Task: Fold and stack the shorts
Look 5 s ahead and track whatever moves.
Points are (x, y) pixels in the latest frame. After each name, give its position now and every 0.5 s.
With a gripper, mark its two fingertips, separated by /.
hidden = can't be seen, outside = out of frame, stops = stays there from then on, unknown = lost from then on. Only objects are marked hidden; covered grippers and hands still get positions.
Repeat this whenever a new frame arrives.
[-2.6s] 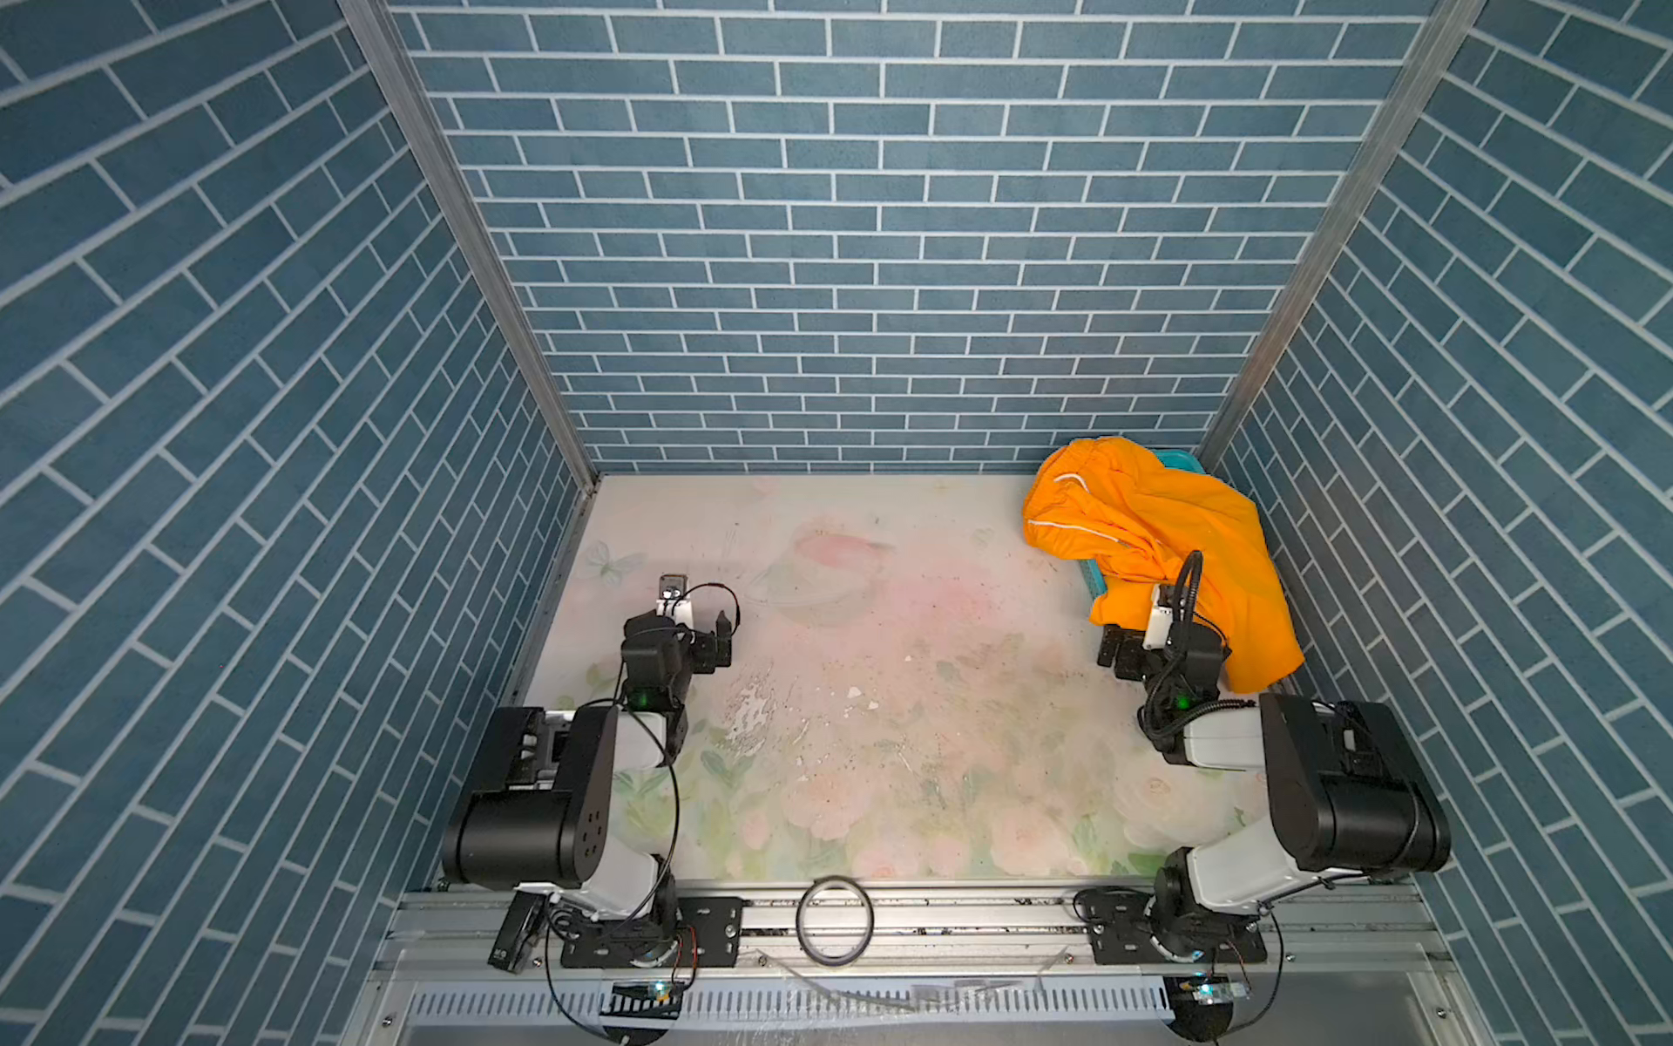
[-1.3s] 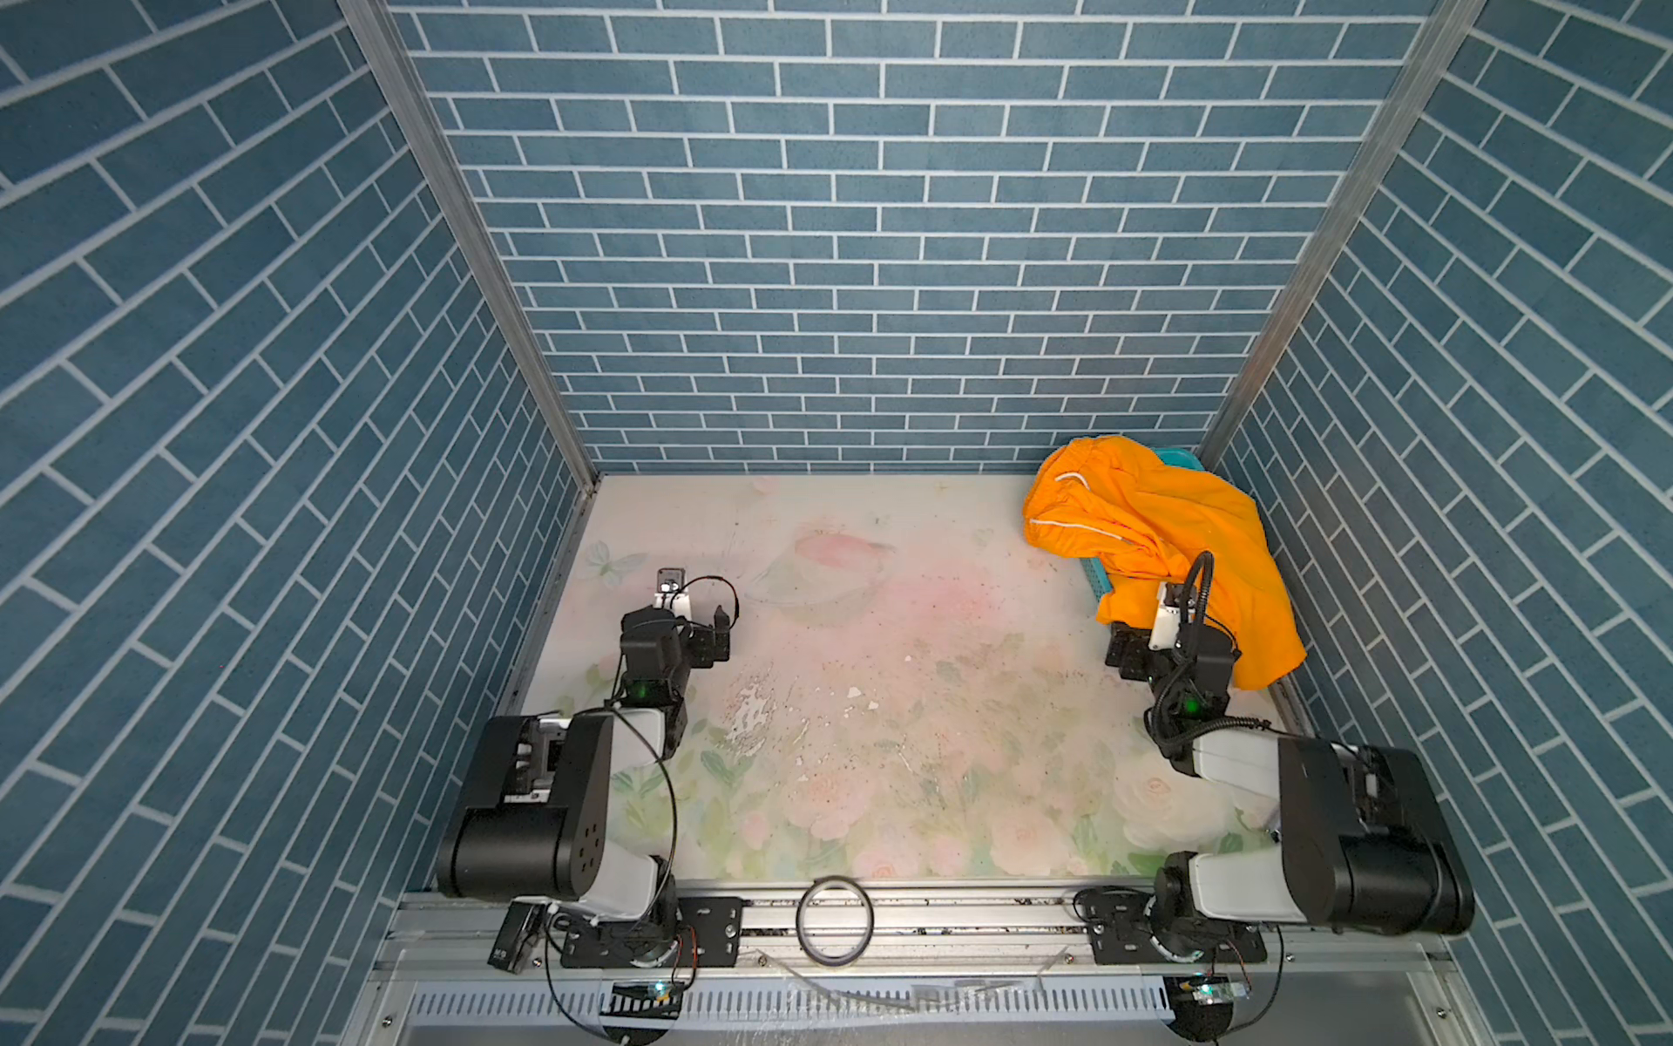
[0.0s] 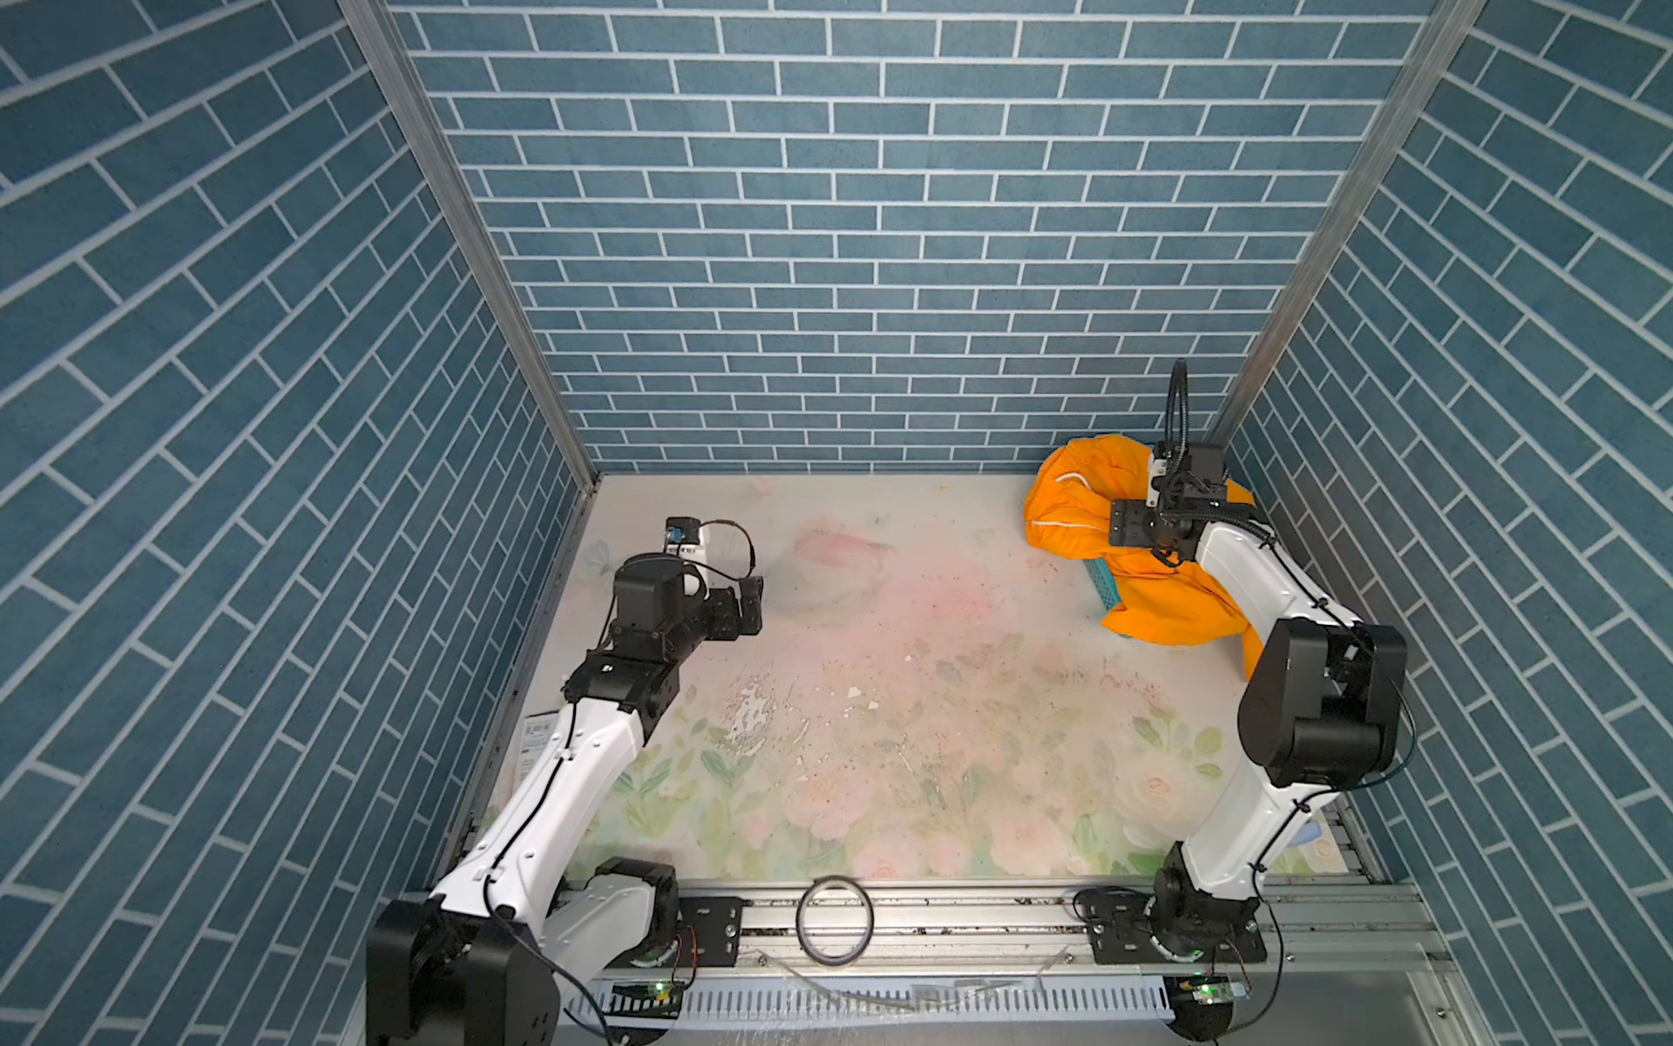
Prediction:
orange shorts: (1150, 539) (1150, 539) (1153, 539) (1056, 481) (897, 601) (902, 623) (907, 640) (905, 637) (912, 638) (925, 642) (930, 646)
robot's left gripper: (695, 581)/(761, 582) (696, 582)/(762, 583) (706, 571)/(771, 575) (707, 553)/(773, 559) (697, 558)/(765, 561) (747, 593)/(810, 596) (759, 642)/(816, 633) (844, 664)/(896, 661) (864, 649)/(910, 646) (900, 653)/(942, 654) (888, 656)/(890, 656)
robot's right gripper: (1116, 524)/(1171, 526) (1139, 519)/(1140, 519) (1128, 437)/(1129, 437) (1050, 341)/(1051, 341) (918, 476)/(919, 476) (945, 542)/(969, 534) (927, 582)/(953, 561) (936, 661)/(969, 643) (969, 634)/(970, 634) (1010, 642)/(1010, 642) (1014, 640)/(1021, 639)

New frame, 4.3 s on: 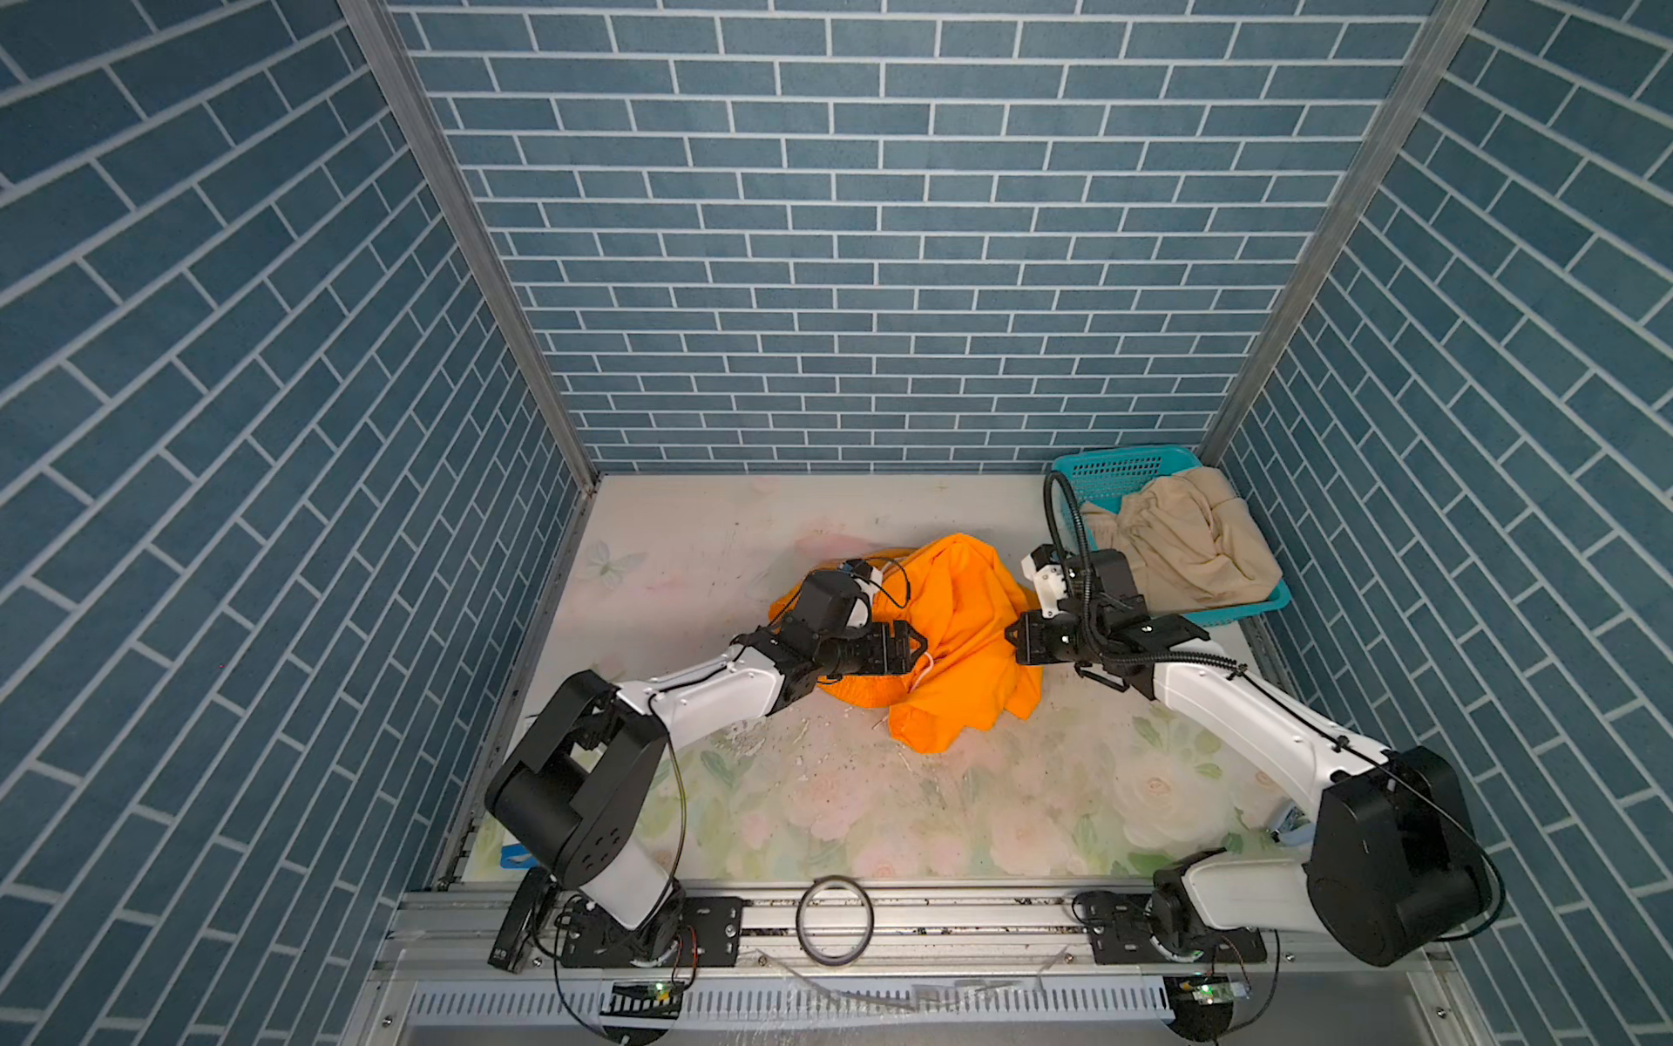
robot's left gripper: (881, 646)/(926, 645) (913, 665)/(917, 665) (833, 657)/(836, 658) (758, 711)/(760, 710) (756, 713)/(758, 712) (746, 682)/(749, 682) (752, 608)/(766, 610) (704, 660)/(763, 643) (746, 656)/(786, 633) (768, 631)/(770, 630) (754, 595)/(756, 595)
robot's right gripper: (1008, 633)/(1009, 633) (1017, 634)/(1017, 634) (996, 597)/(1028, 586) (877, 532)/(903, 512) (842, 609)/(863, 585) (848, 599)/(848, 598) (974, 538)/(974, 538) (969, 560)/(994, 552) (926, 530)/(952, 521) (917, 590)/(918, 590) (958, 618)/(971, 613)

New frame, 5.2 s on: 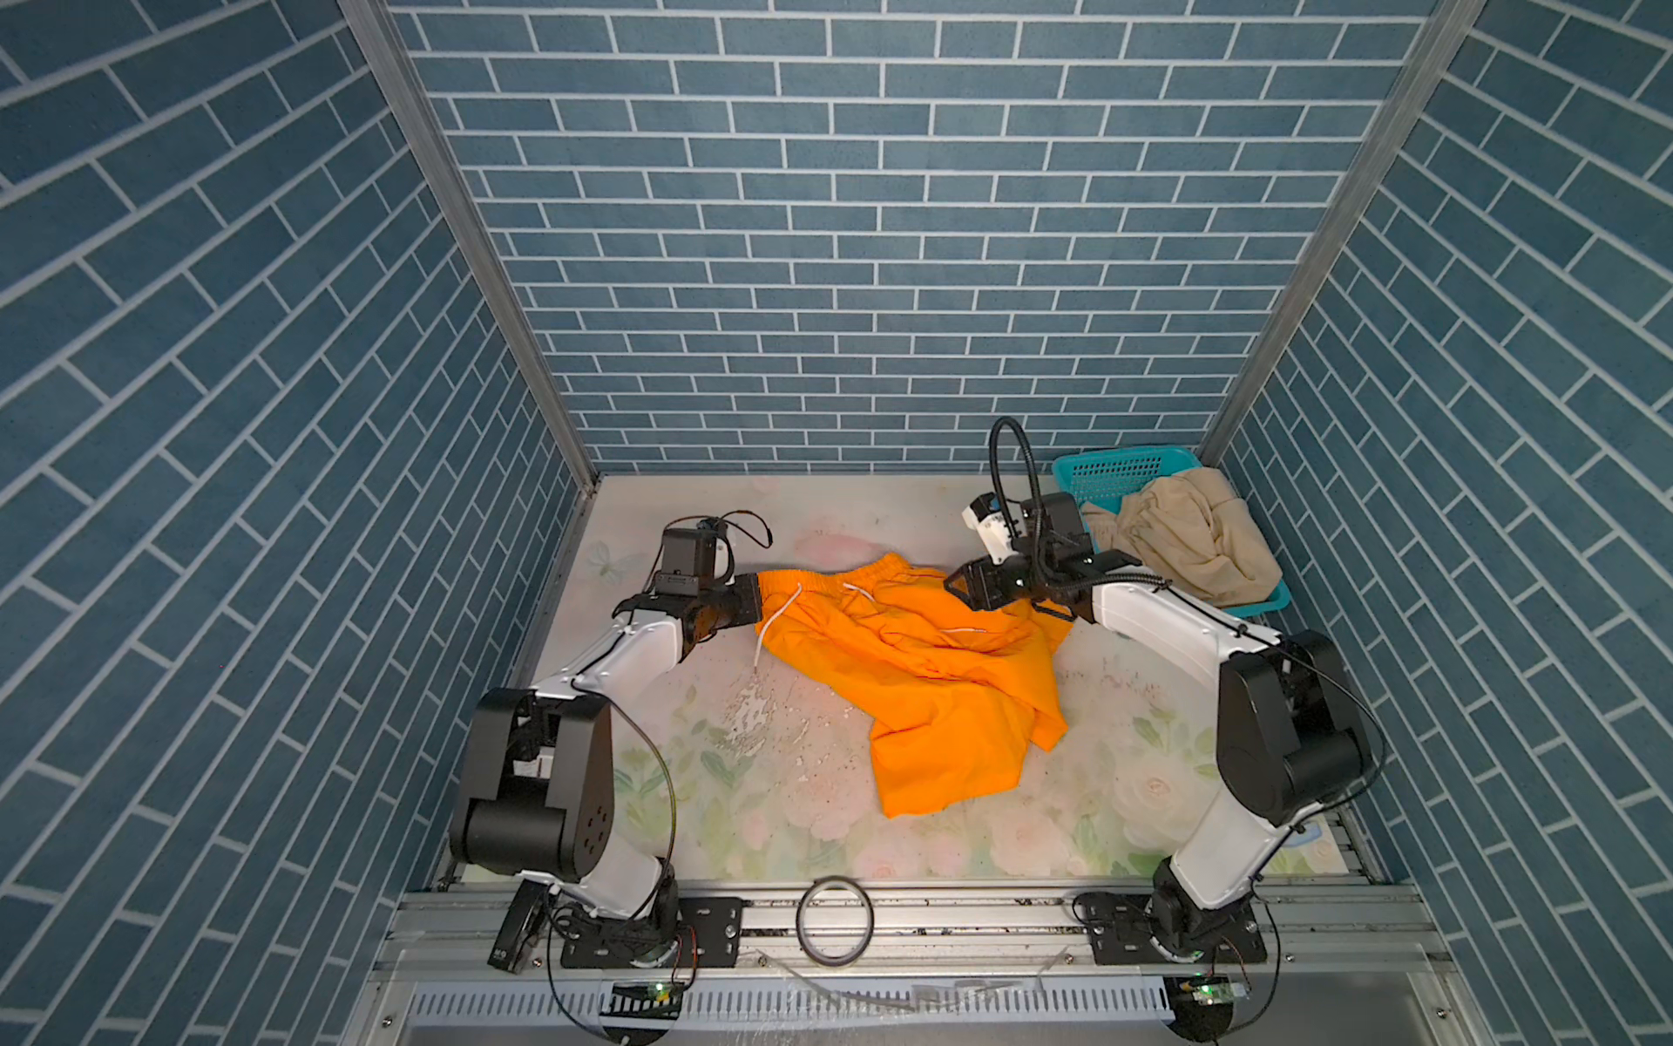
orange shorts: (933, 669) (933, 673) (932, 673) (915, 637) (872, 557) (867, 575) (866, 580) (883, 644) (867, 662) stops
robot's left gripper: (754, 596)/(757, 596) (754, 625)/(757, 625) (757, 623)/(760, 622) (753, 551)/(755, 550) (743, 439)/(747, 439) (744, 478)/(748, 478) (688, 441)/(692, 442) (739, 460)/(742, 461) (761, 499)/(763, 500) (701, 498)/(759, 497) (710, 533)/(768, 525)
robot's right gripper: (946, 585)/(972, 575) (901, 566)/(922, 558) (870, 566)/(887, 560) (886, 525)/(887, 525) (955, 420)/(956, 419) (951, 465)/(952, 464) (1006, 439)/(1007, 437) (956, 427)/(957, 427) (917, 478)/(922, 477) (928, 495)/(957, 489) (890, 727)/(928, 703)

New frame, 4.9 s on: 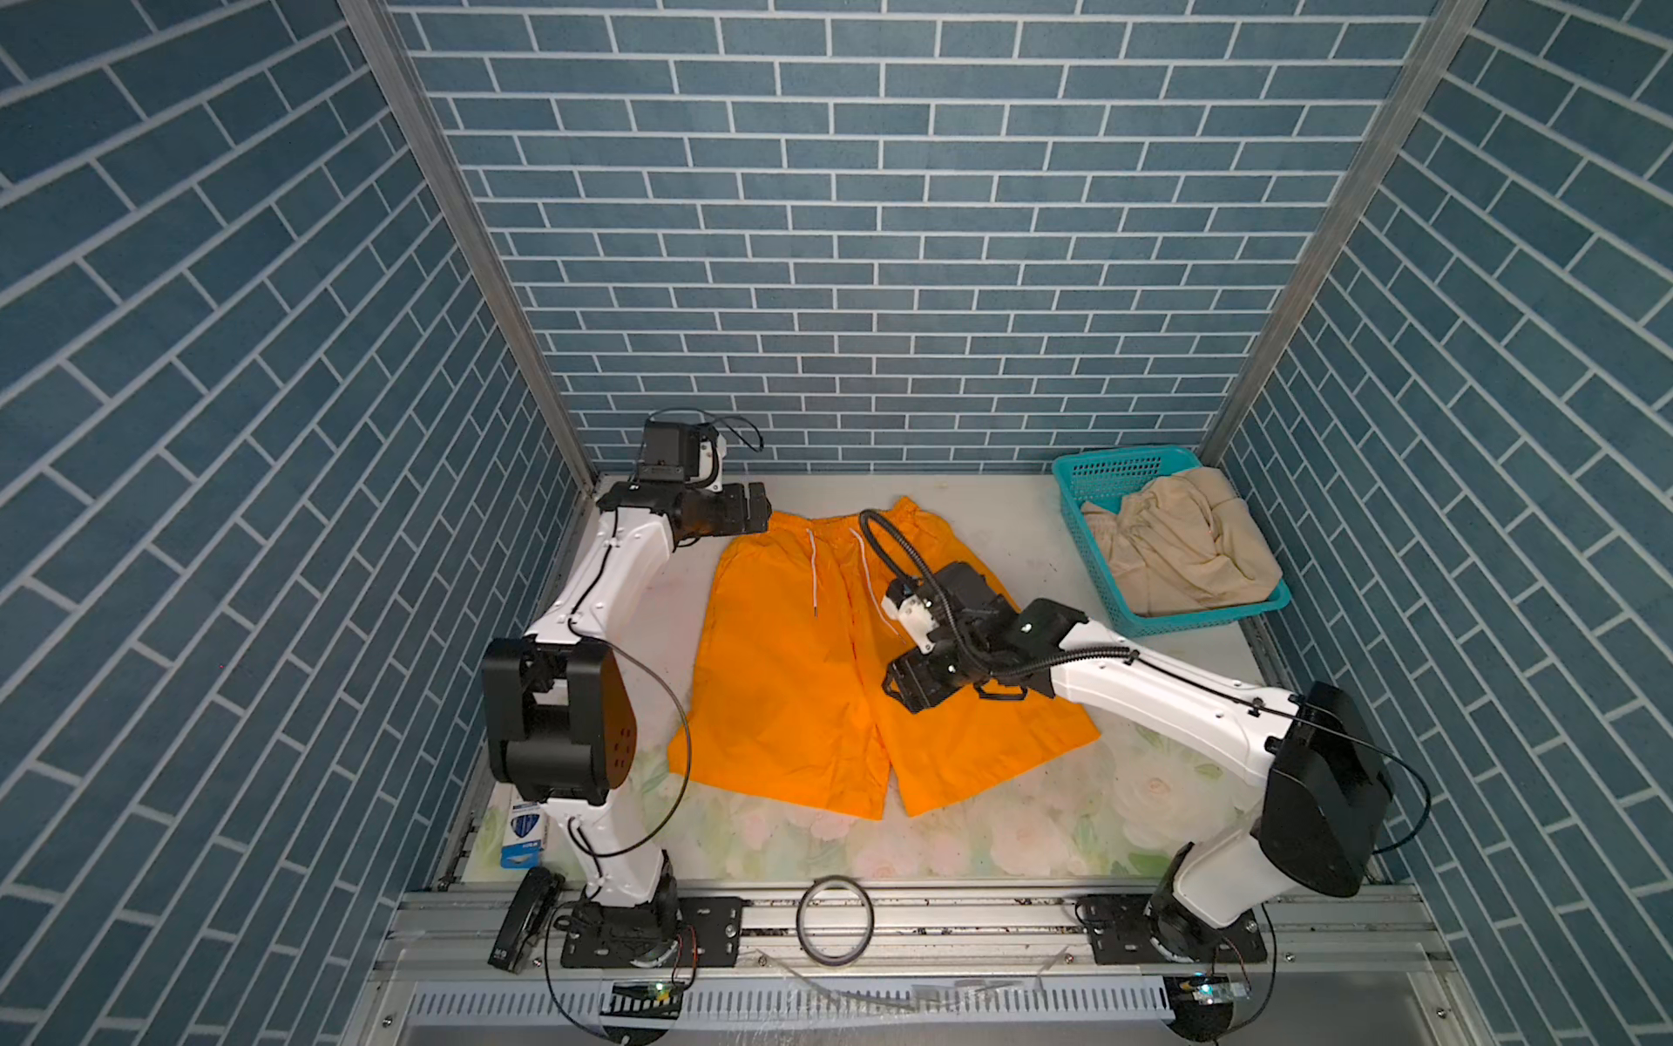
orange shorts: (865, 669) (865, 669) (867, 665) (873, 649) (873, 649) (862, 641) (847, 630) (847, 630) (849, 628) (860, 618) (870, 612)
robot's left gripper: (710, 515)/(768, 509) (705, 545)/(765, 537) (711, 546)/(771, 540) (755, 512)/(809, 521) (756, 509)/(790, 519) (732, 563)/(734, 563) (678, 616)/(692, 613) (650, 598)/(708, 581) (663, 614)/(717, 597) (652, 642)/(710, 622) (665, 643)/(721, 619)
robot's right gripper: (888, 683)/(924, 661) (862, 765)/(903, 735) (902, 764)/(903, 764) (953, 725)/(953, 725) (953, 725)/(953, 725) (958, 715)/(958, 715) (944, 641)/(959, 635) (965, 669)/(1000, 658) (963, 698)/(981, 693) (1009, 655)/(1009, 655) (993, 663)/(1023, 654)

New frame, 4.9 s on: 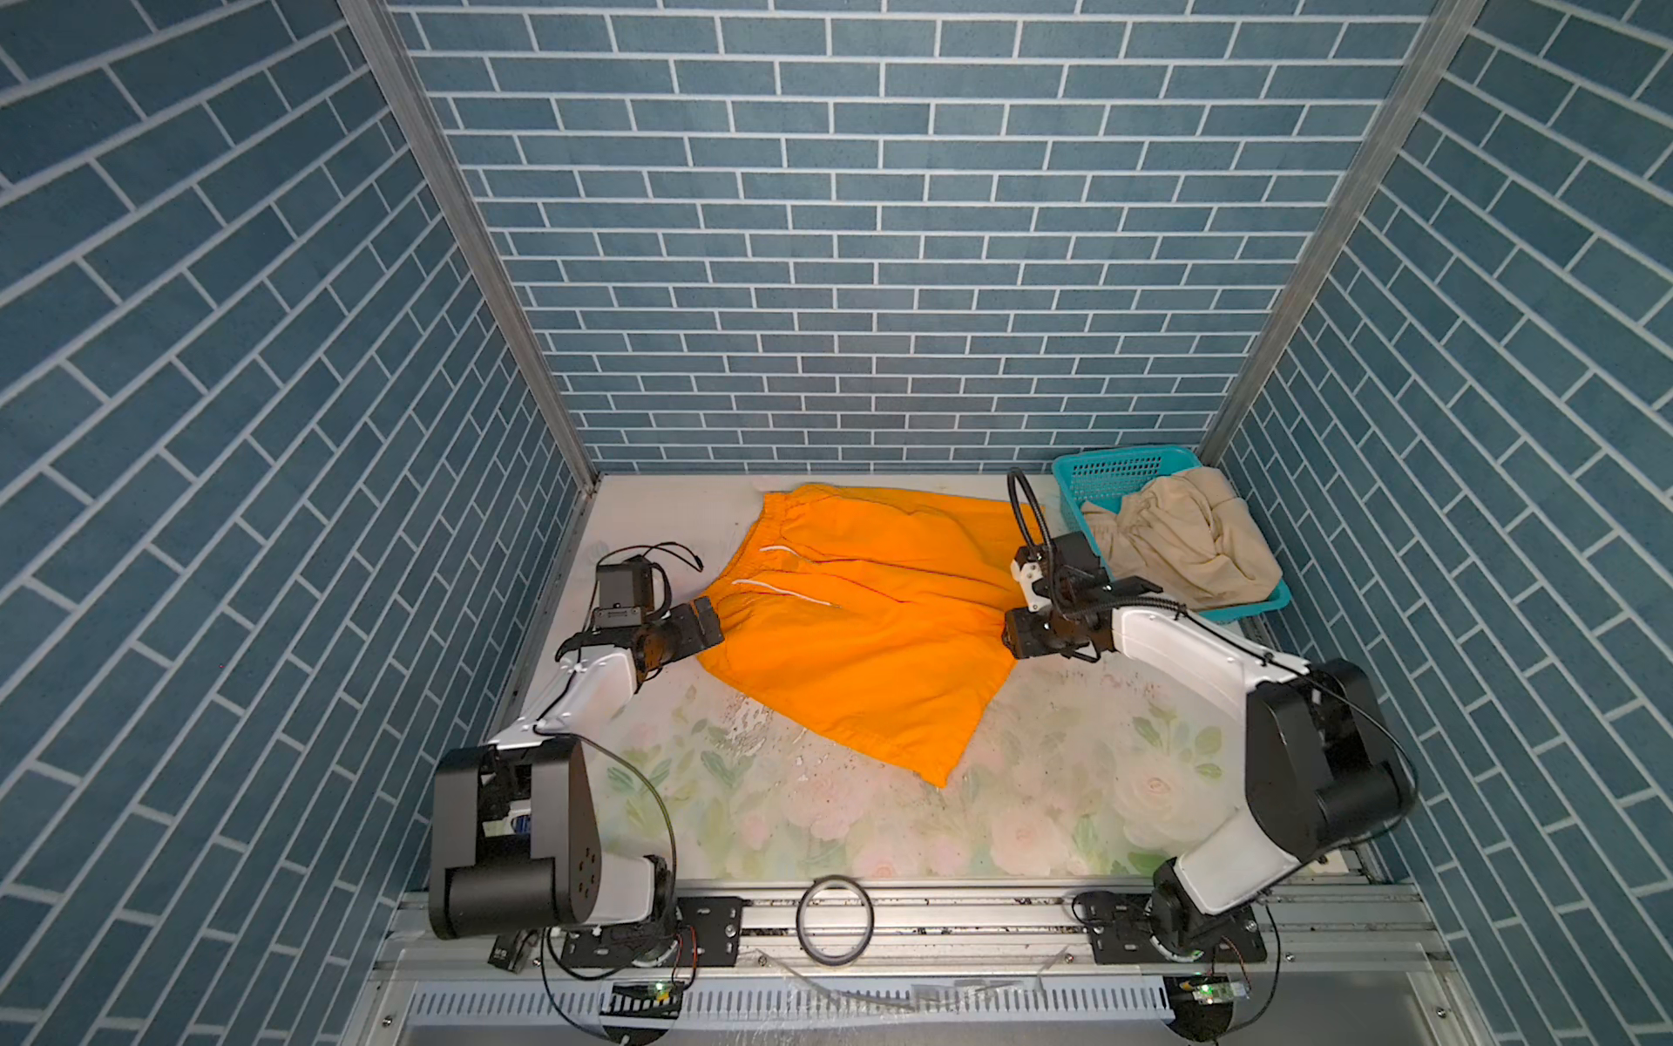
robot's left gripper: (659, 645)/(717, 621) (672, 620)/(724, 601) (677, 615)/(723, 598) (683, 610)/(715, 597) (692, 620)/(709, 614) (683, 602)/(686, 601) (656, 617)/(660, 617) (667, 642)/(671, 641) (683, 604)/(687, 603) stops
robot's right gripper: (1003, 640)/(1031, 636) (929, 769)/(953, 739) (935, 773)/(943, 763) (939, 754)/(940, 753) (943, 747)/(943, 746) (982, 721)/(983, 720) (1026, 680)/(1027, 679) (1021, 587)/(1022, 587) (1006, 539)/(1007, 539) (1000, 529)/(1001, 528) (979, 522)/(980, 522)

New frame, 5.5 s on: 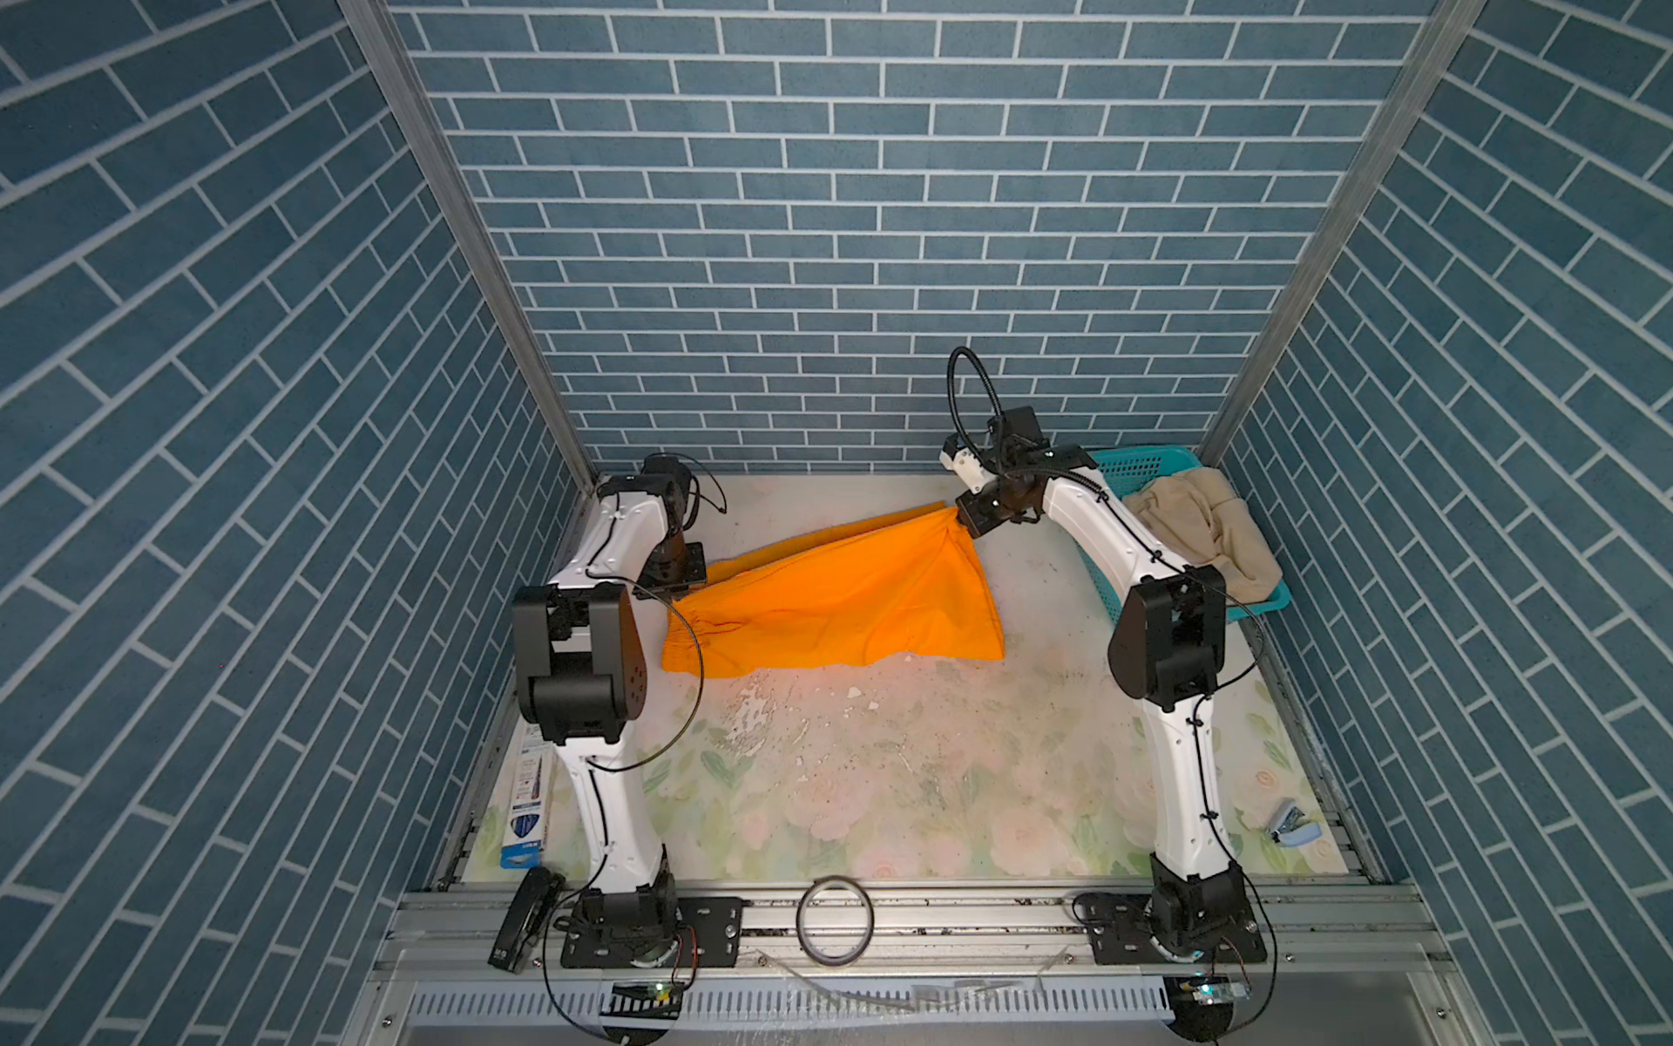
robot's left gripper: (670, 600)/(674, 599) (641, 586)/(669, 580) (607, 568)/(671, 547) (674, 589)/(729, 564) (683, 591)/(734, 567) (677, 585)/(730, 559) (694, 648)/(748, 624) (687, 630)/(742, 608) (683, 569)/(739, 553) (688, 574)/(739, 557) (726, 613)/(776, 596)
robot's right gripper: (962, 518)/(963, 517) (955, 509)/(956, 509) (933, 500)/(951, 491) (949, 543)/(978, 534) (982, 628)/(1016, 625) (982, 635)/(988, 636) (1004, 612)/(1004, 612) (993, 611)/(1022, 615) (965, 606)/(988, 610) (965, 625)/(966, 625) (1032, 631)/(1034, 632)

